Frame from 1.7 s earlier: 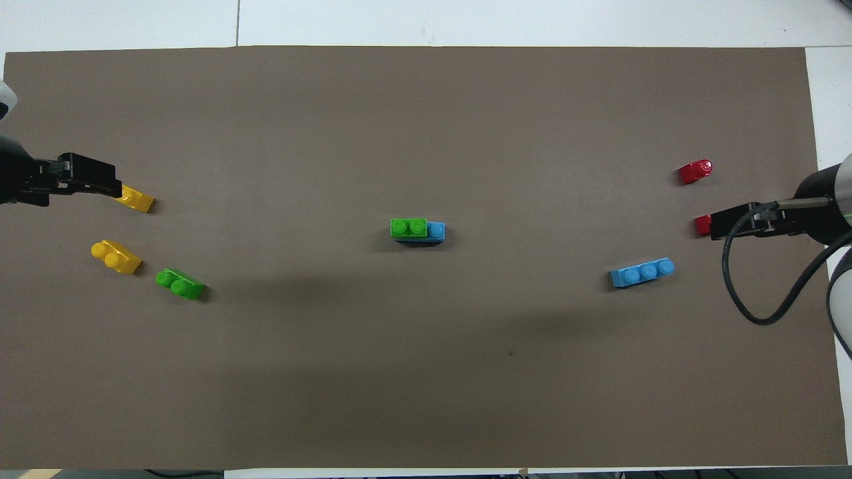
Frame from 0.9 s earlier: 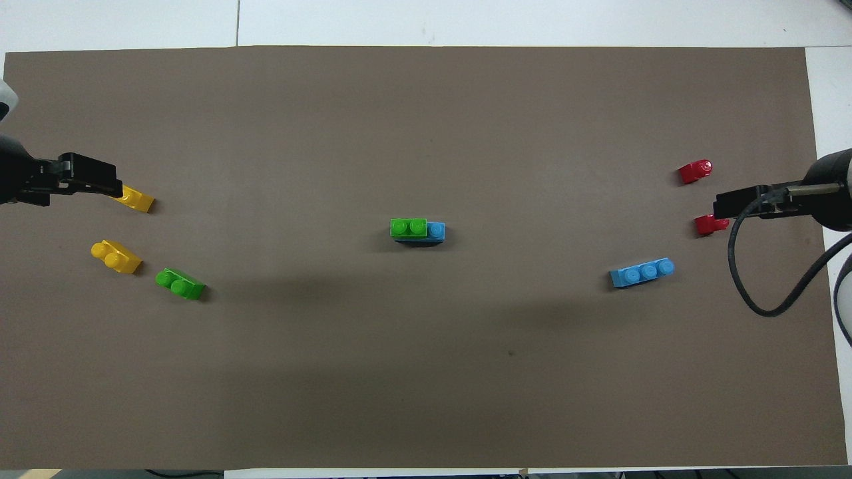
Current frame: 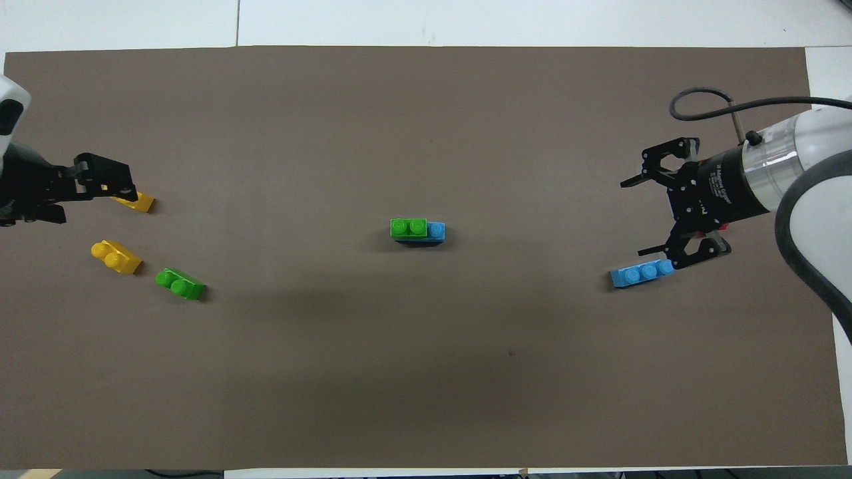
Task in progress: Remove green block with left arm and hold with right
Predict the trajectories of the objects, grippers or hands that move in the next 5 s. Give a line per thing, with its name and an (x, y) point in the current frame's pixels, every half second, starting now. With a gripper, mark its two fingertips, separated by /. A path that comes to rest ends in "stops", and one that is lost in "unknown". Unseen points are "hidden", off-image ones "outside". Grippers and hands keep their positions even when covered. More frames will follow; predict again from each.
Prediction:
robot's left gripper: (129, 192)/(61, 213) (243, 201)/(194, 249) (336, 232)/(327, 295) (384, 233)/(390, 289) (393, 213)/(404, 265) (396, 208)/(405, 256) stops
robot's right gripper: (642, 249)/(625, 187) (581, 238)/(572, 182) (528, 233)/(521, 179) (495, 231)/(490, 179) (476, 248)/(469, 199) (467, 257)/(459, 211) (458, 254)/(451, 207) (444, 251)/(438, 205) (442, 247)/(438, 201) (438, 241)/(435, 207) (436, 232)/(434, 215)

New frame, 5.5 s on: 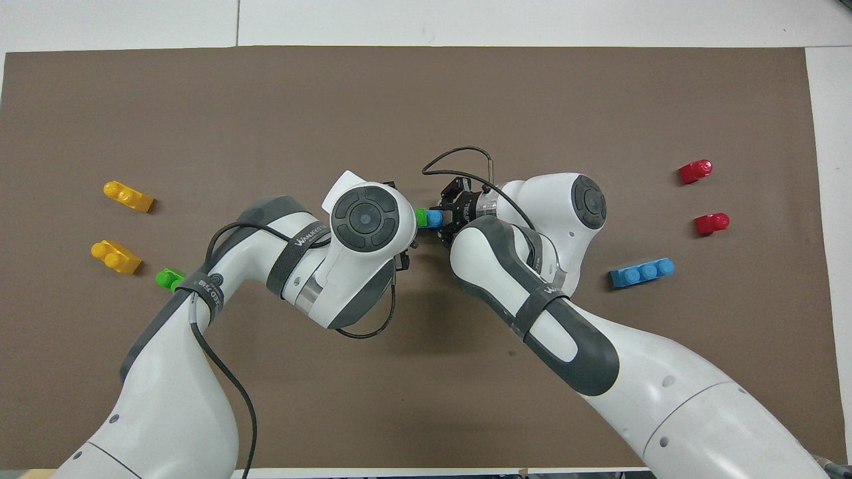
green block: (410, 218) (409, 218) (388, 211) (308, 204) (235, 213) (192, 225) stops
long blue block: (417, 220) (416, 220) (414, 220) (440, 188) (519, 167) (596, 168) (614, 185) stops
robot's left gripper: (394, 209)/(400, 244) (394, 210)/(397, 228) (368, 202)/(372, 221) (294, 195)/(294, 215) (211, 193)/(202, 211) (186, 210)/(175, 226) (187, 211)/(177, 226) (194, 213)/(183, 227) (193, 213)/(180, 228) (197, 200)/(165, 235) (170, 177)/(130, 213)
robot's right gripper: (434, 227)/(434, 210) (434, 227)/(434, 211) (432, 227)/(432, 210) (440, 207)/(439, 189) (548, 155)/(545, 137) (620, 177)/(617, 160) (628, 192)/(624, 176) (628, 196)/(625, 179) (642, 201)/(633, 159) (676, 195)/(660, 151) (708, 195)/(670, 154)

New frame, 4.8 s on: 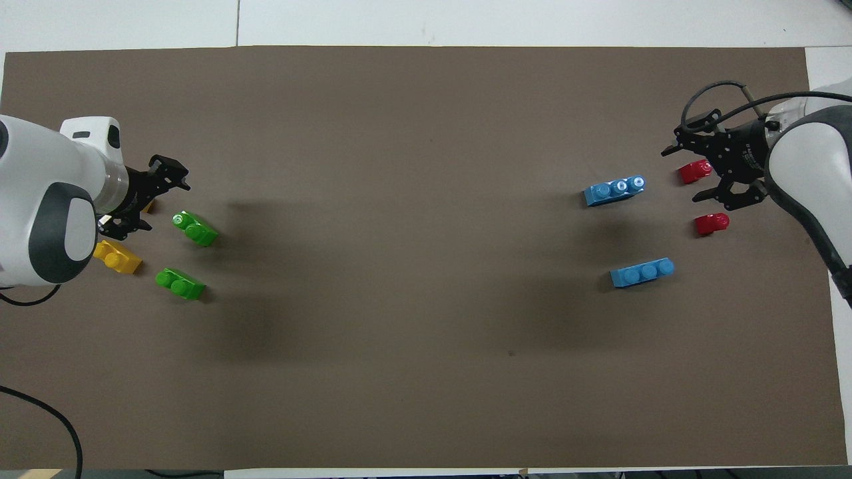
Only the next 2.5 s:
robot's left gripper: (182, 186)/(147, 223) (148, 171)/(93, 197) (115, 183)/(47, 203) (114, 186)/(46, 206) (117, 210)/(45, 218) (111, 211)/(39, 216)
robot's right gripper: (694, 194)/(666, 153) (721, 194)/(665, 166) (755, 190)/(689, 186) (781, 201)/(713, 202) (799, 202)/(728, 205) (799, 202)/(728, 205)

